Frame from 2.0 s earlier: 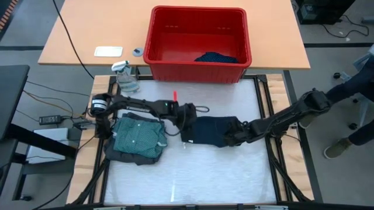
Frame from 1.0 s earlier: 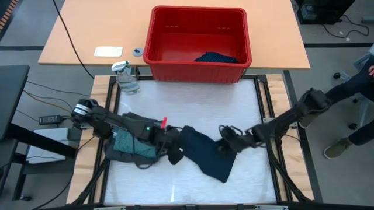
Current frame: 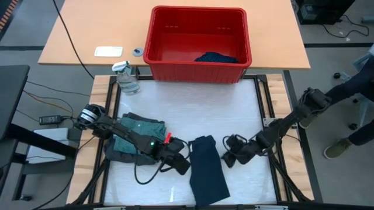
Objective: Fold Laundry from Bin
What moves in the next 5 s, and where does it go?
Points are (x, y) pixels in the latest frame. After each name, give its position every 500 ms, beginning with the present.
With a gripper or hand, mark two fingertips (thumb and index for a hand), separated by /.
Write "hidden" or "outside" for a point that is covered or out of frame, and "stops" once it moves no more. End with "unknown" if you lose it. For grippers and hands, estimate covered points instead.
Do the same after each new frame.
dark navy drawstring pants: (208, 172) (208, 172) (209, 172) (209, 172) (207, 172) (205, 159) (206, 124) (209, 106) (208, 123) (206, 139) (206, 135)
robot's left gripper: (180, 156)/(185, 160) (189, 152)/(197, 158) (189, 146)/(198, 154) (195, 149)/(203, 156) (203, 146)/(206, 150) (206, 142)/(206, 142) (207, 109)/(207, 109) (205, 119)/(205, 120) (198, 153)/(198, 153) (200, 134)/(200, 134) (198, 124)/(199, 125)
robot's right gripper: (221, 159)/(224, 156) (218, 150)/(224, 144) (213, 146)/(220, 143) (209, 148)/(216, 145) (212, 151)/(215, 149) (213, 142)/(213, 142) (214, 108)/(215, 107) (214, 117)/(215, 116) (211, 154)/(212, 154) (212, 135)/(213, 135) (214, 129)/(216, 127)

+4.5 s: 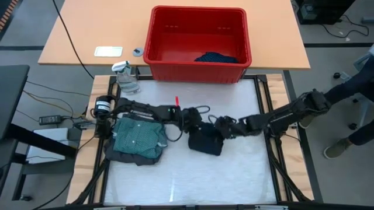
dark navy drawstring pants: (206, 139) (206, 135) (206, 131) (206, 130) (205, 132) (195, 166) (199, 160) (207, 151) (207, 150) (207, 148) (205, 144)
robot's left gripper: (200, 134)/(200, 134) (198, 124)/(199, 125) (198, 112)/(200, 114) (195, 110)/(197, 113) (187, 123)/(189, 127) (183, 151)/(185, 155) (194, 161)/(196, 166) (197, 153)/(200, 157) stops
robot's right gripper: (212, 135)/(213, 135) (214, 129)/(216, 127) (217, 119)/(222, 118) (211, 125)/(214, 123) (209, 136)/(212, 133) (201, 166)/(202, 165) (206, 160)/(207, 158) (211, 147)/(214, 142) (215, 142)/(220, 135) (210, 143)/(213, 136) (210, 118)/(214, 112)

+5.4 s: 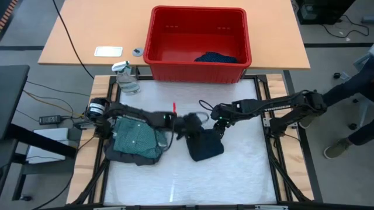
dark navy drawstring pants: (205, 144) (205, 144) (205, 144) (205, 146) (200, 145) (196, 144) (197, 143) (229, 156) (248, 174) (250, 177) (250, 177)
robot's left gripper: (201, 134)/(204, 138) (200, 127)/(203, 132) (200, 131)/(201, 136) (201, 138)/(201, 138) (195, 133)/(195, 133) (187, 129)/(188, 130) (182, 129)/(184, 131) (187, 137)/(189, 140) (196, 138)/(198, 140) (192, 102)/(196, 106) (173, 51)/(178, 54)
robot's right gripper: (214, 130)/(217, 124) (216, 129)/(220, 124) (215, 125)/(220, 120) (215, 124)/(220, 120) (215, 124)/(220, 119) (205, 129)/(209, 125) (194, 142)/(197, 137) (231, 155)/(233, 150) (250, 176)/(253, 172) (238, 143)/(242, 137) (221, 76)/(225, 73)

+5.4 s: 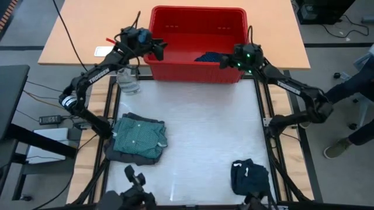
navy polka-dot shirt: (216, 60) (216, 63) (215, 66) (216, 67) (216, 67) (217, 67) (218, 66) (213, 62) (209, 68) (208, 81) (206, 95)
human hand on the right: outside outside outside (231, 195)/(241, 190) (231, 193)/(239, 187) (234, 188)/(241, 182) (237, 186)/(244, 180) outside outside outside outside
robot's left gripper: (164, 41)/(168, 44) (171, 49)/(175, 52) (179, 74)/(181, 77) (179, 76)/(182, 80) (178, 74)/(181, 78) (178, 71)/(181, 75) (177, 67)/(180, 71) (180, 59)/(184, 63) (193, 57)/(195, 63) (197, 62)/(199, 67) (200, 80)/(200, 81)
robot's right gripper: (216, 56)/(220, 55) (213, 54)/(217, 53) (215, 74)/(220, 72) (212, 61)/(217, 58) (210, 72)/(217, 68) (216, 68)/(217, 68) (217, 66)/(218, 65) (209, 52)/(209, 51) (198, 57)/(199, 56) (197, 58)/(197, 58) (212, 76)/(211, 74)

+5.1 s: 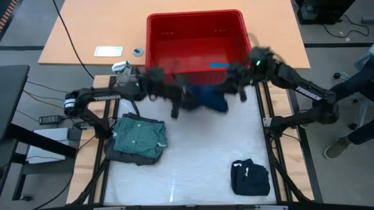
navy polka-dot shirt: (206, 97) (200, 147) (198, 166) (198, 166) (198, 166) (198, 166) (198, 166) (198, 166) (198, 166) (199, 162) (202, 123)
red plastic bin: (199, 50) (199, 50) (199, 50) (198, 46) (196, 37) stops
robot's left gripper: (203, 97)/(202, 98) (200, 139)/(202, 145) (190, 114)/(194, 119) (183, 87)/(187, 90) (178, 68)/(182, 70) (189, 100)/(193, 103) (186, 137)/(190, 142) (186, 141)/(189, 147) (190, 145)/(192, 150) (194, 146)/(194, 146) (195, 102)/(195, 102)
robot's right gripper: (214, 91)/(213, 89) (221, 121)/(221, 118) (220, 101)/(222, 98) (218, 83)/(221, 81) (221, 65)/(225, 64) (219, 97)/(221, 96) (216, 136)/(217, 134) (213, 146)/(214, 142) (210, 154)/(212, 147) (211, 142)/(211, 142) (209, 92)/(209, 92)

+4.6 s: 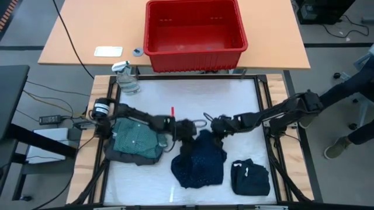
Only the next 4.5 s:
navy polka-dot shirt: (199, 161) (203, 114) (207, 82) (203, 100) (202, 115) (201, 130) (200, 139) stops
robot's left gripper: (195, 142)/(195, 142) (194, 92)/(194, 92) (189, 52)/(189, 52) (190, 78)/(190, 78) (187, 151)/(187, 152) (185, 145)/(187, 149) (187, 115)/(189, 119) (176, 106)/(177, 109) (179, 96)/(181, 100) (180, 95)/(181, 99)
robot's right gripper: (211, 135)/(211, 135) (210, 79)/(210, 79) (229, 41)/(230, 41) (227, 69)/(227, 69) (231, 151)/(231, 151) (221, 152)/(221, 149) (207, 115)/(209, 111) (207, 98)/(210, 95) (206, 93)/(209, 91) (202, 99)/(206, 97)

